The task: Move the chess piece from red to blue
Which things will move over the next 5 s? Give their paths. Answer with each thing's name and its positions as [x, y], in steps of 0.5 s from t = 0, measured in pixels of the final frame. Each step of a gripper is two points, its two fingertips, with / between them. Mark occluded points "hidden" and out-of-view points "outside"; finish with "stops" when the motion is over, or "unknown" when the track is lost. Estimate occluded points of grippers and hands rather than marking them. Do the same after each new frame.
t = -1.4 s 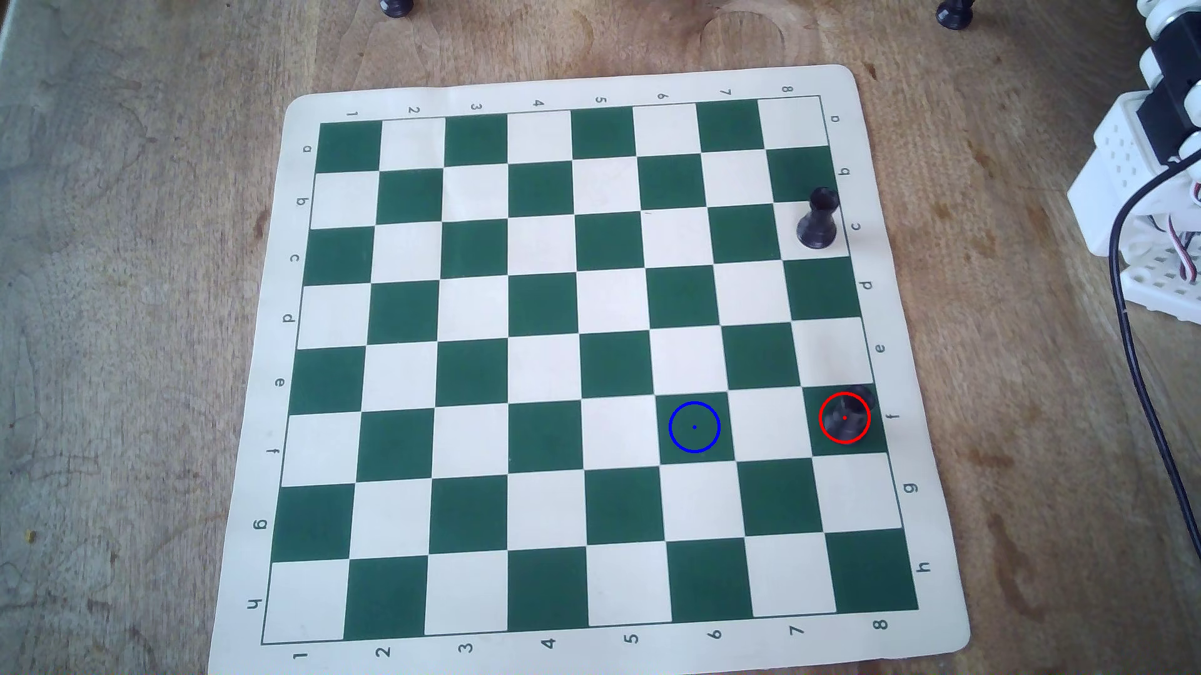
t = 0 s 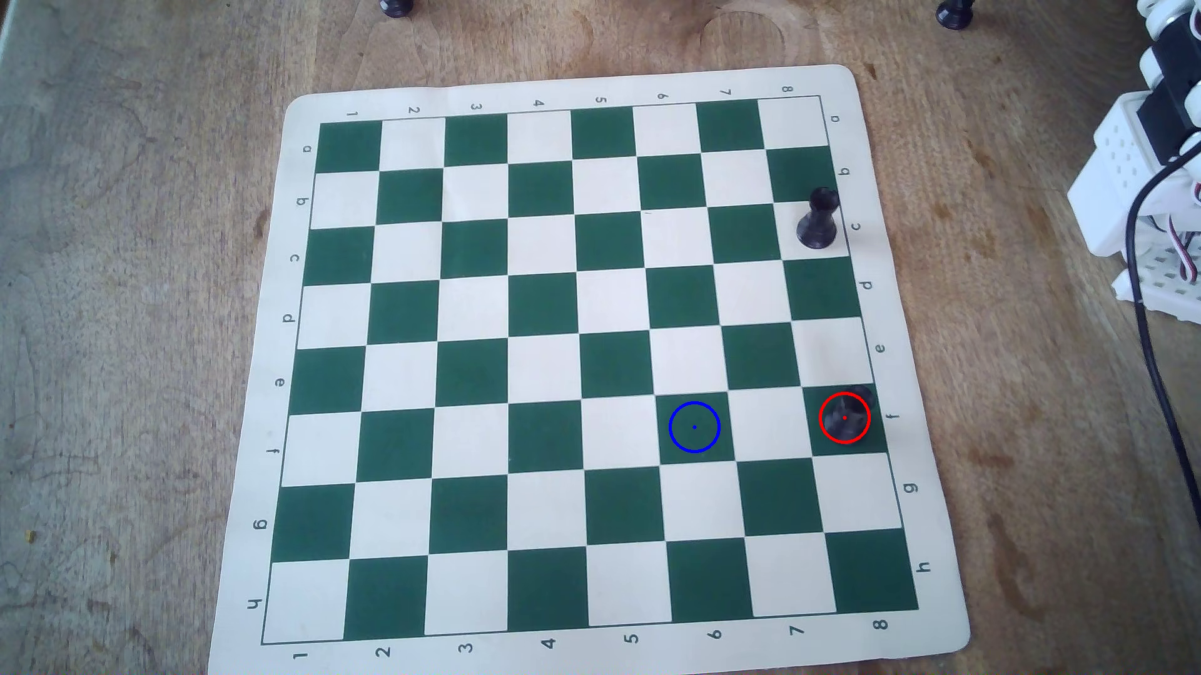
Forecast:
gripper: outside outside outside [824, 99]/[839, 171] [962, 215]/[999, 272] [927, 337]/[957, 380] [892, 346]/[917, 384] [859, 375]/[883, 414] [850, 396]/[873, 429] [841, 407]/[864, 442] [829, 401]/[842, 420]

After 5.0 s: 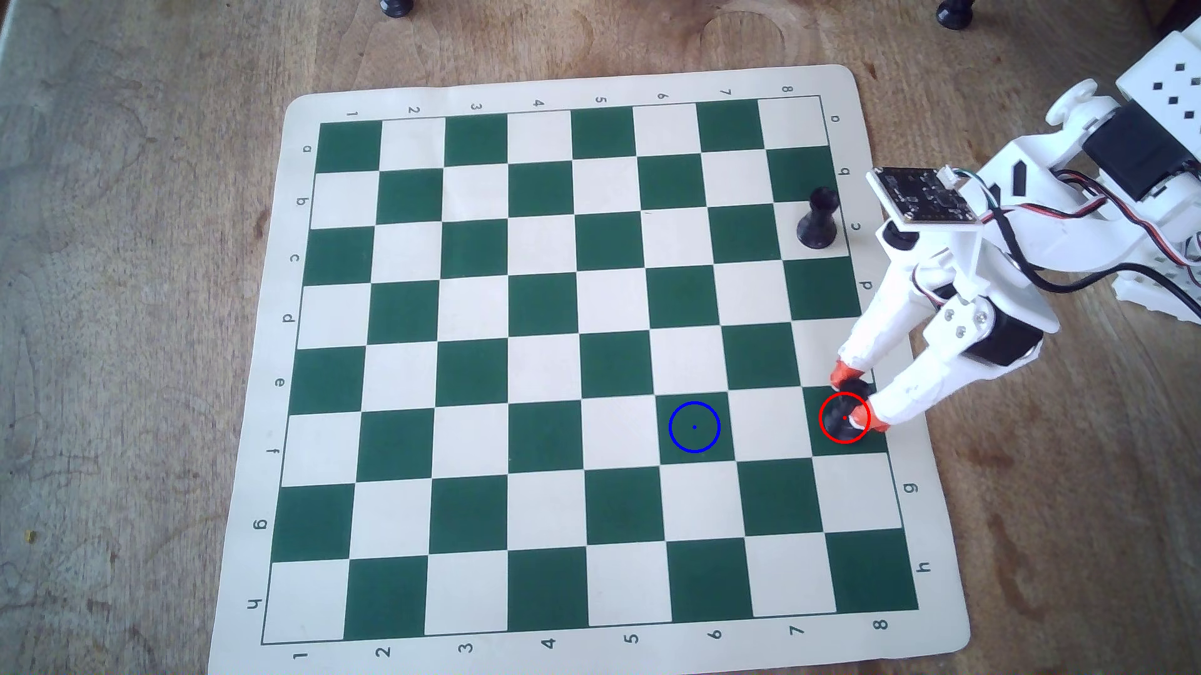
black chess pawn: [848, 411] [804, 400] [760, 389] [722, 384] [709, 402] [696, 420] stops
gripper: [829, 401]/[842, 420] [841, 396]/[850, 410] [820, 319]/[830, 335] [693, 371]/[698, 386] [677, 399]/[683, 415] [675, 404]/[683, 428] [702, 358]/[716, 418] [865, 210]/[881, 244] [804, 101]/[804, 101] outside outside

